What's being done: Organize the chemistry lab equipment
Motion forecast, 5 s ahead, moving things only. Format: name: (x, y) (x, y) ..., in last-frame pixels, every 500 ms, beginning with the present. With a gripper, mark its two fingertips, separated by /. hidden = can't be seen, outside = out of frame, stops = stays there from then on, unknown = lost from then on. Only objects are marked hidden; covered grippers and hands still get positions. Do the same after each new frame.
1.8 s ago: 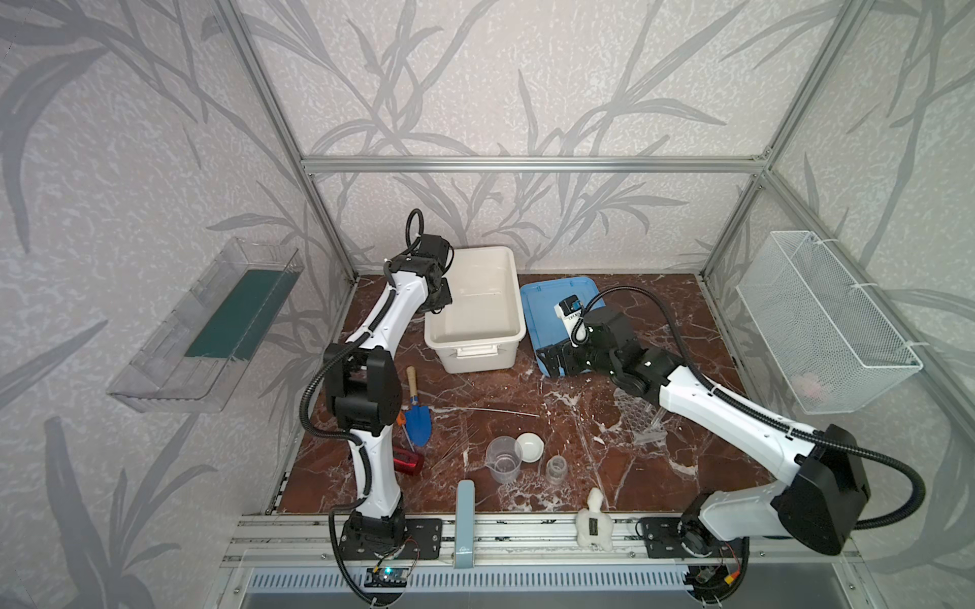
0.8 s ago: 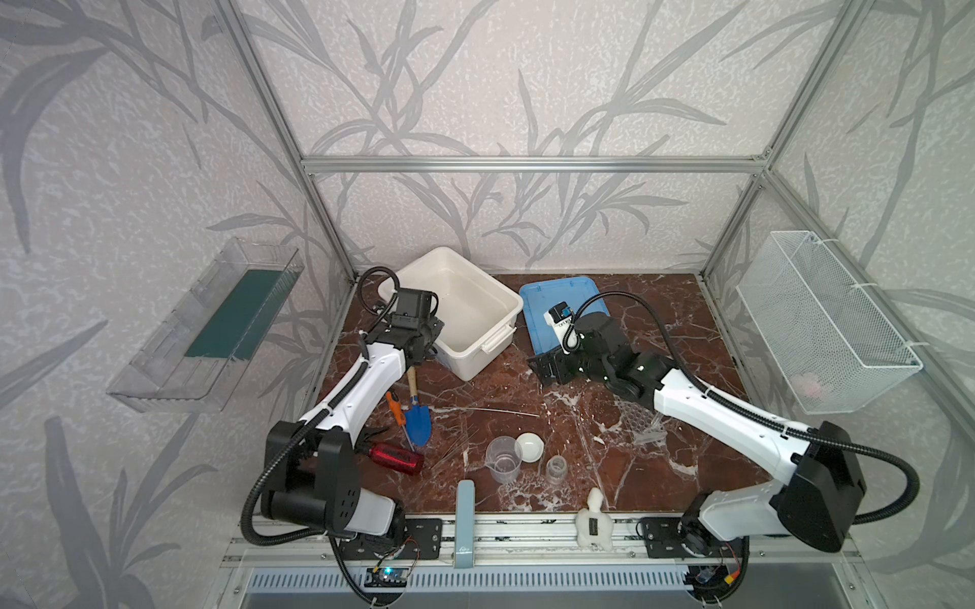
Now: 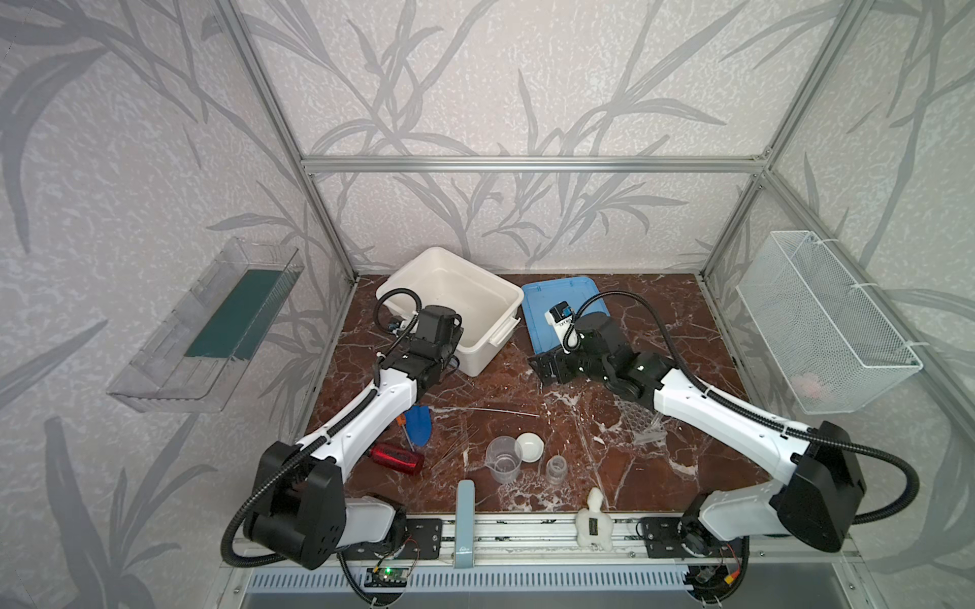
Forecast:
robot's left gripper: (444, 340)/(451, 324) (476, 326)/(485, 309) (441, 323)/(451, 302) (438, 321)/(446, 307) (439, 315)/(441, 312) (434, 330)/(436, 326) (427, 341)/(428, 336) (439, 347)/(444, 332) (476, 359)/(492, 329) (503, 350)/(525, 321) (517, 347)/(548, 328)
robot's right gripper: (528, 361)/(561, 343) (530, 361)/(563, 343) (530, 360)/(564, 342) (532, 362)/(566, 343) (535, 365)/(568, 346) (533, 365)/(567, 346) (532, 365)/(565, 347) (532, 365)/(565, 347) (539, 362)/(574, 345) (558, 362)/(595, 347) (575, 372)/(614, 357)

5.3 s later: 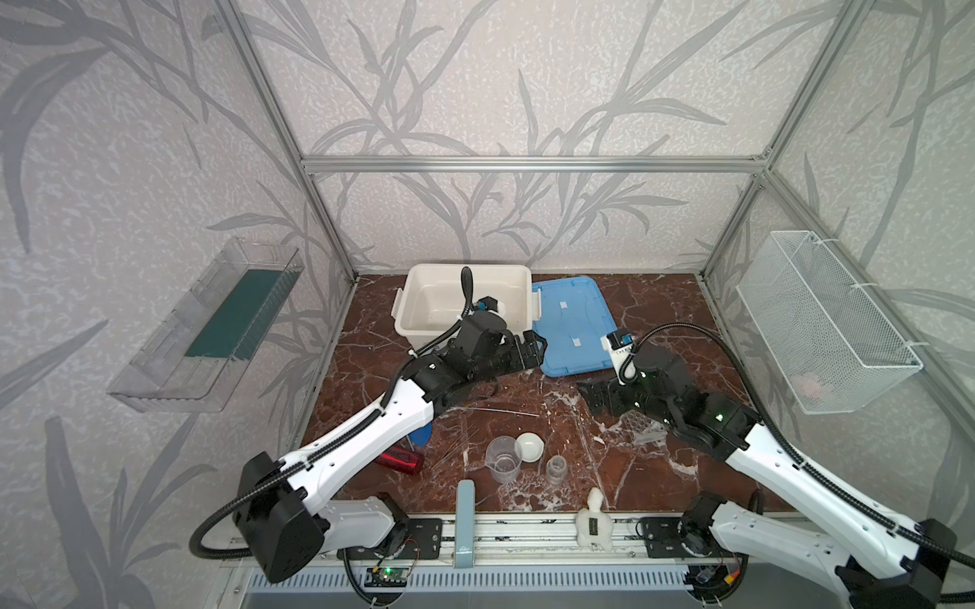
large clear beaker: (503, 460) (503, 460) (502, 459) (502, 457) (501, 456) hidden hidden (466, 290) (442, 295) hidden hidden
robot's left gripper: (510, 353)/(545, 343) (485, 409)/(525, 416) (488, 443)/(527, 459) (486, 448)/(521, 462) (487, 445)/(517, 455) (487, 372)/(518, 377) (488, 302)/(518, 303) (447, 278)/(473, 272) (427, 289)/(450, 283) (426, 325)/(449, 319) (426, 318)/(449, 312)
robot's right gripper: (578, 384)/(615, 368) (578, 418)/(612, 402) (580, 423)/(613, 408) (578, 425)/(611, 410) (575, 427)/(607, 412) (557, 396)/(588, 385) (534, 347)/(567, 341) (505, 333)/(535, 329) (480, 325)/(509, 323) (481, 332)/(510, 329) (483, 334)/(512, 332)

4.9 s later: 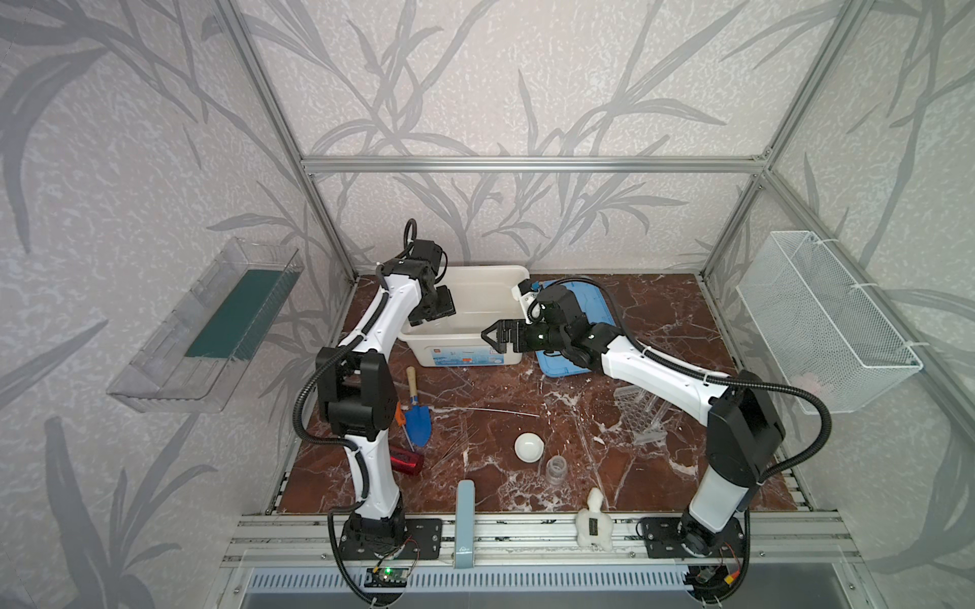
robot's left gripper: (425, 320)/(448, 313) (431, 308)/(453, 302) (431, 320)/(454, 314) (429, 321)/(458, 315) (428, 310)/(462, 303) (431, 273)/(471, 267) (481, 322)/(522, 330) (520, 424)/(553, 442) (542, 451)/(572, 467) (543, 463)/(564, 476) (546, 464)/(562, 474)
robot's right gripper: (482, 334)/(511, 332) (483, 332)/(512, 329) (482, 330)/(511, 327) (484, 333)/(513, 330) (493, 331)/(522, 328) (521, 336)/(552, 328) (568, 400)/(600, 387) (583, 417)/(617, 407) (593, 421)/(629, 414) (598, 425)/(634, 420) (598, 426)/(634, 421)

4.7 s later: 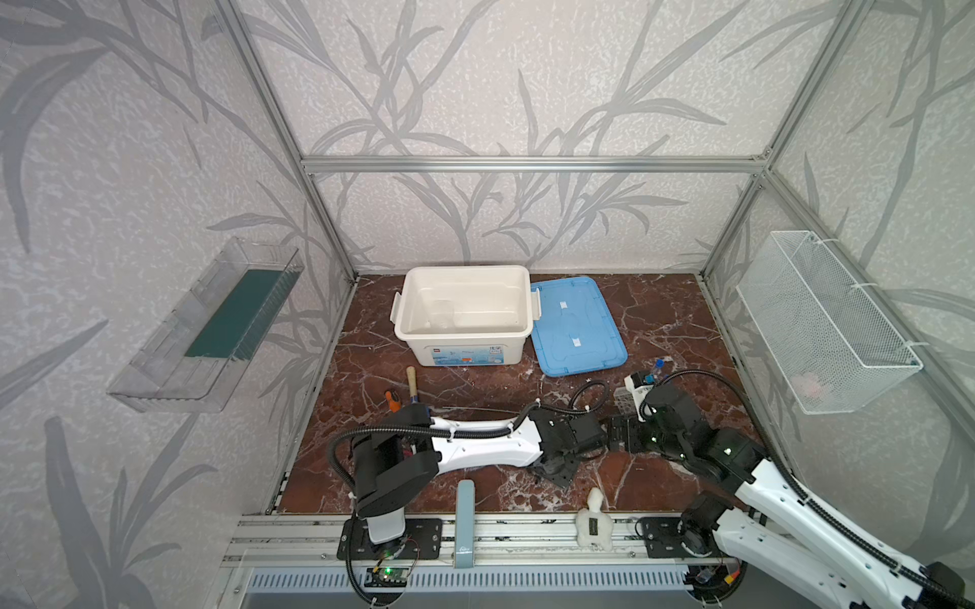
robot's left gripper: (545, 465)/(564, 475) (548, 446)/(566, 455) (521, 342)/(540, 347) (501, 286)/(519, 287) (490, 292)/(506, 292) (494, 308)/(509, 308) (499, 317)/(513, 316) (499, 323)/(514, 322) (493, 320)/(516, 319) (477, 287)/(510, 284) (463, 293)/(500, 298)
robot's right gripper: (598, 425)/(634, 420) (596, 424)/(632, 419) (574, 385)/(606, 379) (538, 316)/(566, 313) (536, 294)/(561, 301) (533, 305)/(559, 310) (536, 310)/(562, 316) (538, 313)/(564, 319) (539, 313)/(565, 319) (540, 316)/(565, 319) (562, 337)/(587, 331)

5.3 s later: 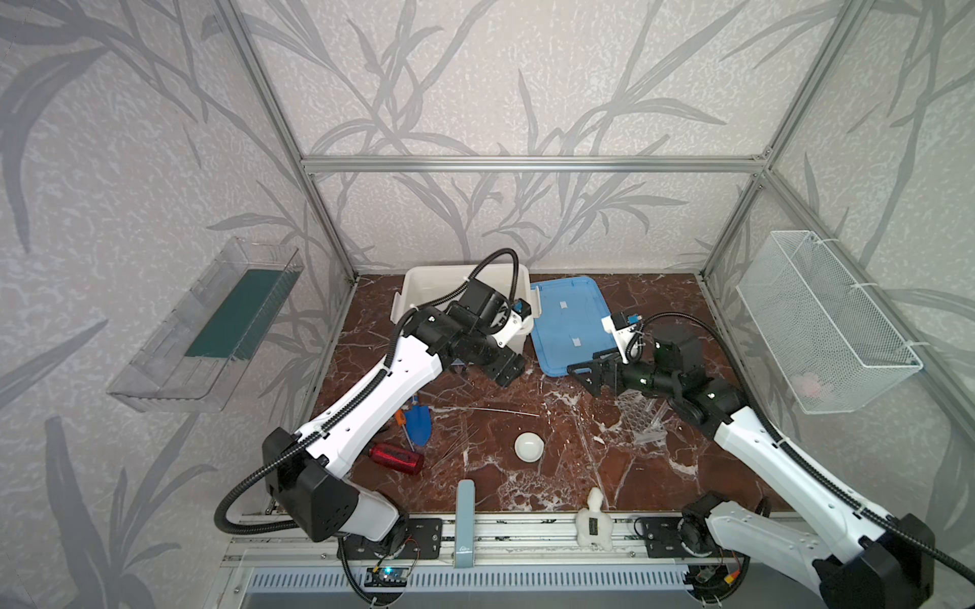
robot's left gripper: (495, 348)/(521, 371) (521, 402)/(534, 437) (526, 421)/(535, 456) (524, 428)/(532, 462) (525, 423)/(534, 459) (528, 429)/(537, 465) (525, 434)/(534, 469) (528, 435)/(536, 465) (527, 432)/(534, 457) (507, 349)/(521, 373) (495, 296)/(509, 316)
robot's right gripper: (568, 369)/(593, 357) (582, 393)/(607, 375) (583, 401)/(606, 381) (583, 402)/(606, 380) (584, 400)/(609, 379) (586, 397)/(612, 377) (586, 397)/(612, 377) (587, 396)/(614, 376) (588, 395)/(615, 376) (575, 380)/(601, 356) (533, 341)/(561, 326)

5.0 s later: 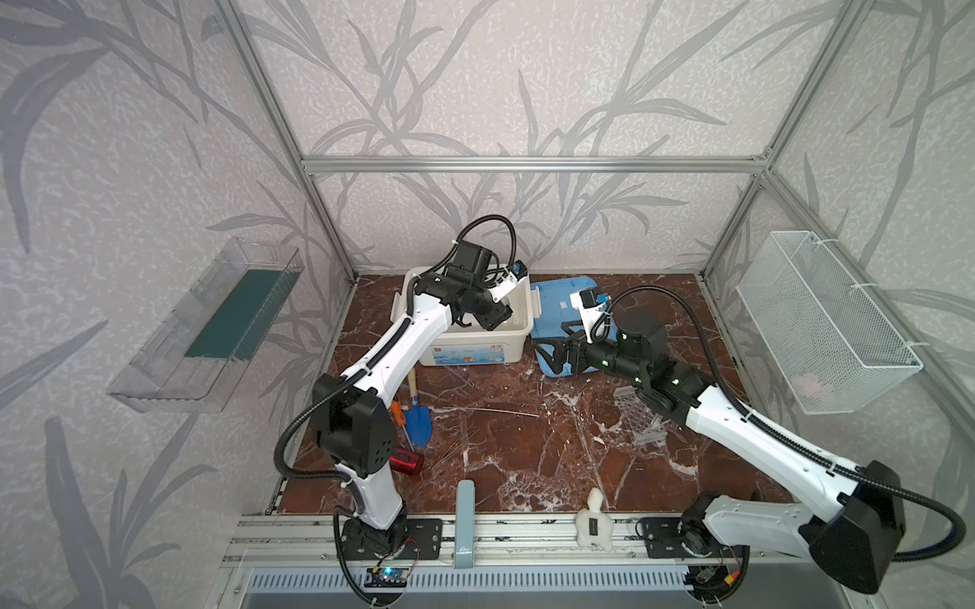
robot's left gripper: (495, 296)/(509, 316) (499, 315)/(511, 331) (506, 321)/(519, 336) (502, 321)/(516, 336) (494, 331)/(507, 345) (492, 342)/(505, 355) (491, 342)/(503, 356) (489, 338)/(505, 356) (486, 320)/(507, 342) (470, 276)/(498, 305) (496, 345)/(509, 386)
robot's right gripper: (533, 341)/(561, 326) (526, 343)/(555, 333) (523, 343)/(552, 335) (523, 343)/(552, 335) (522, 343)/(550, 335) (521, 345)/(549, 337) (521, 346)/(550, 339) (523, 347)/(552, 340) (526, 347)/(556, 338) (559, 351)/(590, 336) (579, 397)/(607, 372)

